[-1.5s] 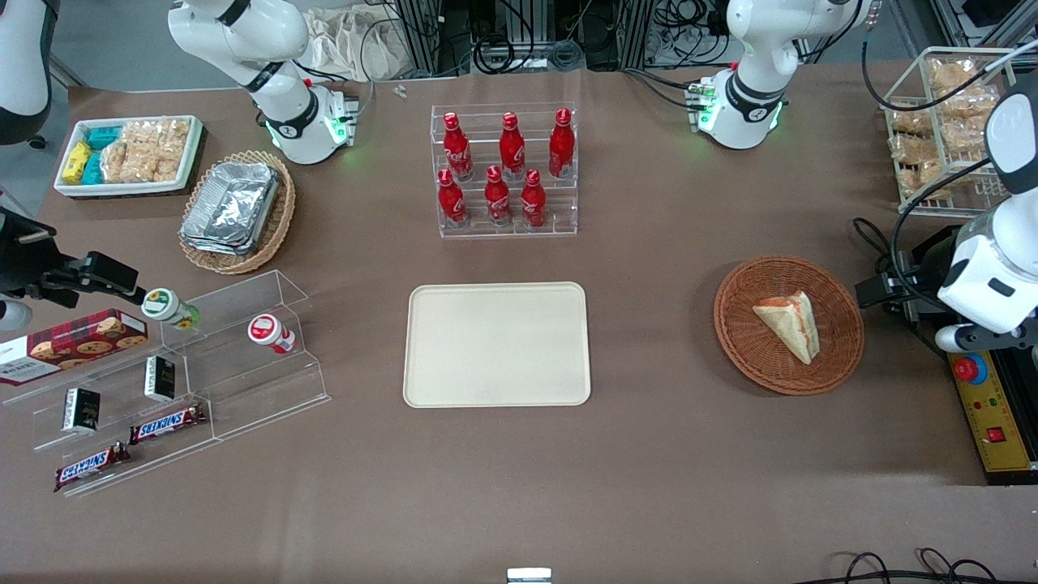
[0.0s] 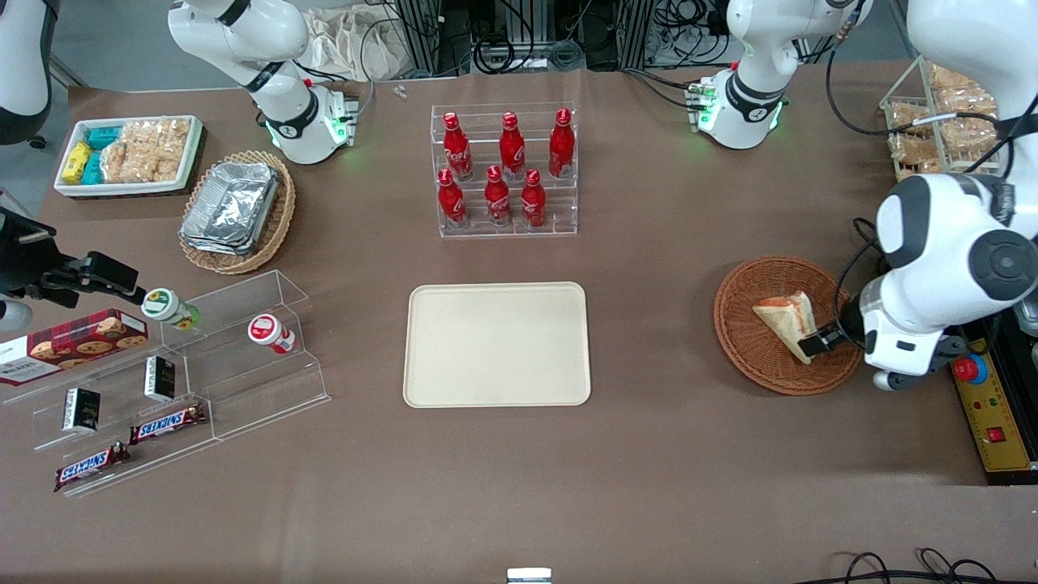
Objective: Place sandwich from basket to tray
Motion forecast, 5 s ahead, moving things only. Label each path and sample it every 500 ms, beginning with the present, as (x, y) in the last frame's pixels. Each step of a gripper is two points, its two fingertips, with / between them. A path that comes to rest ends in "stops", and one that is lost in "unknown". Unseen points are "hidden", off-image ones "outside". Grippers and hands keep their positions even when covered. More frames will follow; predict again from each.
triangular sandwich: (791, 323) (791, 323) (791, 323) (794, 323) (800, 323) (769, 326) (675, 335) (585, 342) (557, 344) (560, 349) (561, 352)
gripper: (804, 348)/(845, 322) (776, 333)/(811, 308) (776, 326)/(810, 301) (775, 321)/(797, 306) (782, 319)/(791, 311) (806, 306)/(813, 301) (716, 293)/(725, 291) (579, 310)/(587, 310) (556, 321)/(563, 322) (556, 324)/(568, 325) (563, 345)/(605, 347)

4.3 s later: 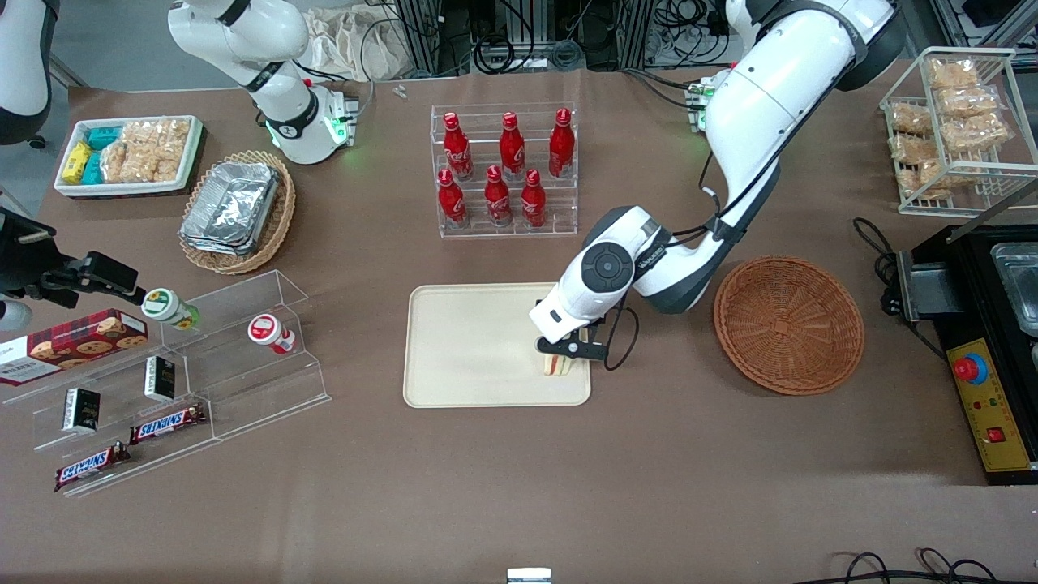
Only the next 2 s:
gripper: (557, 323)/(564, 324) (558, 334)/(588, 336) (572, 350)/(620, 352) (665, 355)/(718, 346) (758, 313)/(813, 298)

